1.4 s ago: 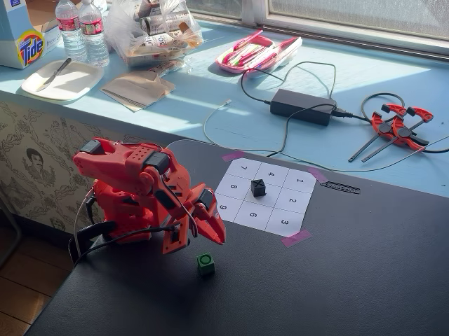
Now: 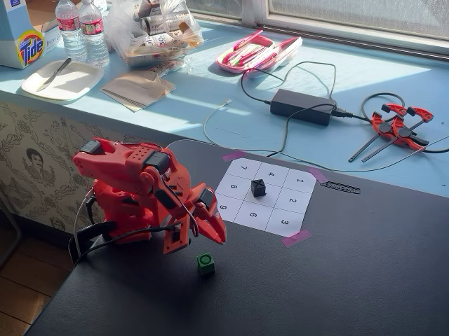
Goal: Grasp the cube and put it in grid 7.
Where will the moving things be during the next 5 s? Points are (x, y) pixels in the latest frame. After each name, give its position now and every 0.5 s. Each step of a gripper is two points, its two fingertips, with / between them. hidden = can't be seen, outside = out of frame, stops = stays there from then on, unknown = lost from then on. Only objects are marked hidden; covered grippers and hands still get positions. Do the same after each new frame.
green cube: (206, 264) (206, 264) (206, 264) (206, 264) (206, 264) (206, 264) (206, 264) (213, 252) (262, 141) (248, 123) (247, 146)
red robot gripper: (221, 244)/(224, 242) (220, 244)/(224, 242) (214, 243)/(218, 241) (201, 239)/(206, 237) (187, 249)/(195, 247) (195, 258)/(213, 248) (202, 266)/(221, 252) (209, 257)/(223, 246) (259, 148)/(266, 134) (248, 128)/(249, 118) (247, 150)/(249, 140)

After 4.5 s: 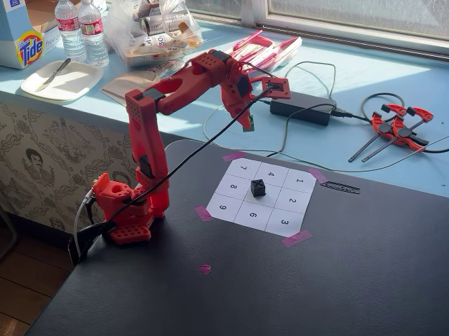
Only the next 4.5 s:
green cube: (248, 123) (247, 146) (246, 164) (242, 167) stops
red robot gripper: (248, 128)/(249, 118) (247, 150)/(249, 140) (246, 166)/(248, 155) (247, 159)/(248, 146) (246, 158)/(247, 145) (238, 183)/(240, 176) (212, 222)/(216, 219) (206, 250)/(210, 248) stops

